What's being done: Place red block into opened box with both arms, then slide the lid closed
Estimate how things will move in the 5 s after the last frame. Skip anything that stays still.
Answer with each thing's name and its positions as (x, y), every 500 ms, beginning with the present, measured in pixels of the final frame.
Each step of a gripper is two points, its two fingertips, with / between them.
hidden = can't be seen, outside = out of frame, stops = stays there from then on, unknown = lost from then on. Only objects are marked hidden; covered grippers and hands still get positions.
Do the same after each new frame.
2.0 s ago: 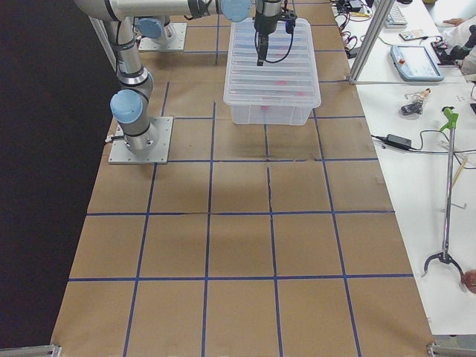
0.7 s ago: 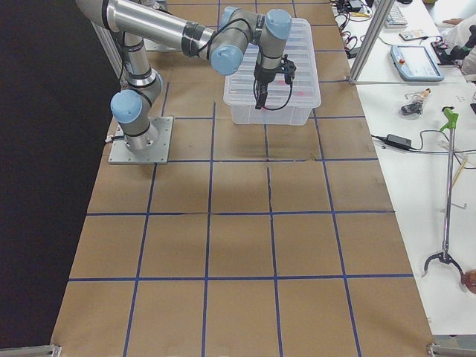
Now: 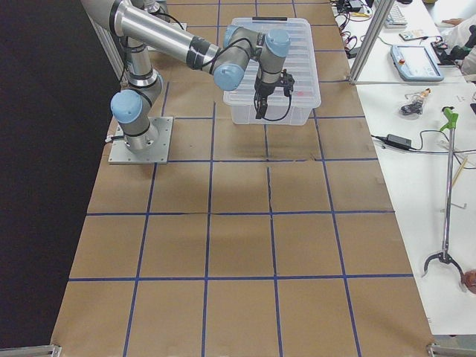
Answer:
clear ribbed plastic lid: (271, 60) (272, 64) (272, 67) (272, 75) (272, 84) (273, 93) (273, 96) stops
left gripper (near arm): (262, 107)/(266, 107) (265, 111)/(269, 111) (269, 115)/(273, 115) (269, 124)/(273, 124) (267, 135)/(271, 135) (264, 146)/(269, 146) (262, 146)/(267, 146) (260, 135)/(265, 135) (258, 93)/(262, 93) (255, 58)/(260, 58) (254, 50)/(258, 50)
right gripper (far arm): outside outside outside outside outside (260, 9)/(277, 9) (261, 19)/(275, 19) (263, 26)/(273, 26) (264, 26)/(272, 26) (265, 25)/(271, 25) (265, 20)/(271, 20)

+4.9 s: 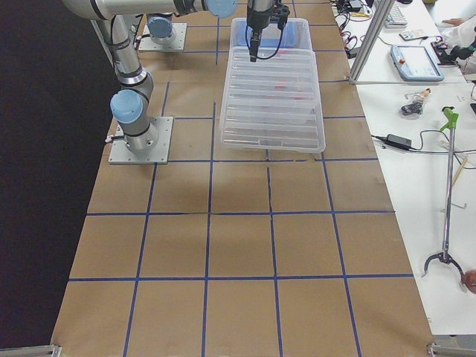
left gripper (near arm): (254, 50)/(258, 50) (254, 51)/(258, 51) (254, 51)/(259, 51) (255, 52)/(259, 52) (255, 51)/(260, 51) (255, 52)/(260, 52) (256, 53)/(260, 53) (256, 74)/(261, 74) (256, 109)/(261, 109) (257, 141)/(261, 141) (259, 163)/(263, 163)
right gripper (far arm): (265, 19)/(271, 19) (264, 24)/(270, 24) (264, 29)/(270, 29) (263, 35)/(271, 35) (262, 46)/(276, 46) (261, 44)/(275, 44) (260, 42)/(275, 42) outside outside outside outside

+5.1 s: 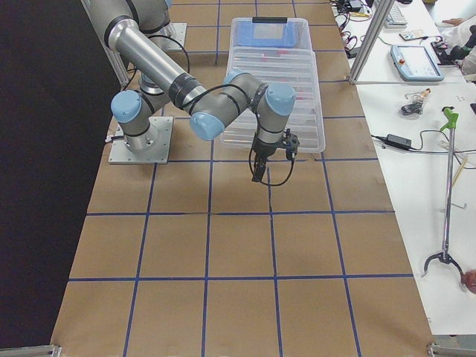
clear ribbed plastic lid: (273, 98) (273, 95) (273, 90) (271, 83) (271, 77) (272, 71) (272, 66) (272, 63) stops
left gripper (near arm): (259, 166)/(263, 166) (261, 158)/(265, 158) (261, 150)/(266, 150) (257, 142)/(261, 142) (258, 134)/(262, 134) (259, 126)/(264, 126) (261, 118)/(265, 118) (263, 109)/(268, 109) (266, 100)/(270, 100) (267, 82)/(271, 82) (267, 56)/(271, 56)

